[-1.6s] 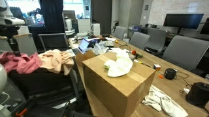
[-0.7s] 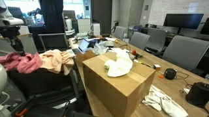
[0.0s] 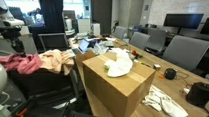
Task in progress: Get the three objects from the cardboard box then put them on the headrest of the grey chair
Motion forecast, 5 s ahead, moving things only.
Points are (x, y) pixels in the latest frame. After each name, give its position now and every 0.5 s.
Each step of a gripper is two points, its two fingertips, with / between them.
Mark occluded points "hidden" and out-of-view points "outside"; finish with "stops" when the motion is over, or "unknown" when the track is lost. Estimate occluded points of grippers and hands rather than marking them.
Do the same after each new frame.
gripper: (25, 57)/(25, 57) (25, 56)/(27, 53) (26, 55)/(29, 50) (33, 51)/(37, 46) (33, 55)/(42, 49) (24, 58)/(38, 52) (27, 53)/(42, 46) (41, 51)/(56, 45) (54, 53)/(68, 47) (75, 44)/(85, 39) (92, 39)/(98, 35)

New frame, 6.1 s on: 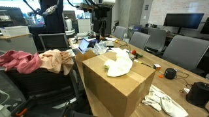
light green towel: (120, 65) (120, 65) (120, 65) (120, 65) (120, 65) (120, 65) (120, 65) (120, 65) (120, 64) (119, 64) (113, 63)
gripper: (99, 40)/(103, 37) (96, 42)/(100, 39) (97, 48)/(99, 46) (98, 55)/(100, 53) (105, 59)/(107, 56) (107, 65)/(110, 61) (111, 67)/(114, 62) (111, 67)/(115, 62) (113, 67)/(114, 65) (113, 64)/(113, 64) (106, 60)/(106, 59)

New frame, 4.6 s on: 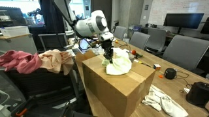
light green towel: (119, 64) (111, 63) (97, 58) (88, 49) (88, 37) (82, 27) (75, 18) (62, 20) (54, 22) (45, 22) (42, 26)
gripper: (112, 63)/(112, 63) (104, 58)/(104, 58) (93, 48)/(93, 48) (86, 39)/(86, 39) (86, 26)/(87, 26) (82, 12)/(82, 12) (71, 5)/(72, 5) (54, 5)/(54, 5) (45, 5)/(45, 5) (34, 7)/(34, 7) (28, 9)/(28, 9)

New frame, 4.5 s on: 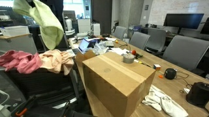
light green towel: (45, 22) (42, 26) (39, 30) (39, 34) (40, 38) (40, 43) (41, 48) (41, 50) (42, 51) (42, 52) (42, 53)
gripper: (35, 7)/(35, 6) (29, 9)/(28, 9) (27, 15)/(27, 15) (30, 21)/(30, 21) (31, 28)/(31, 28) (33, 37)/(32, 37) (33, 45)/(33, 45) (34, 49)/(34, 49) (35, 52)/(35, 52) (36, 55)/(36, 55) (36, 56)/(36, 56)

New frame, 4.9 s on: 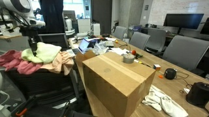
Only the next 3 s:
gripper: (36, 56)/(36, 56) (36, 56)/(36, 56) (37, 56)/(36, 55) (38, 51)/(37, 49) (42, 41)/(41, 38) (45, 36)/(45, 34) (44, 41)/(48, 41)

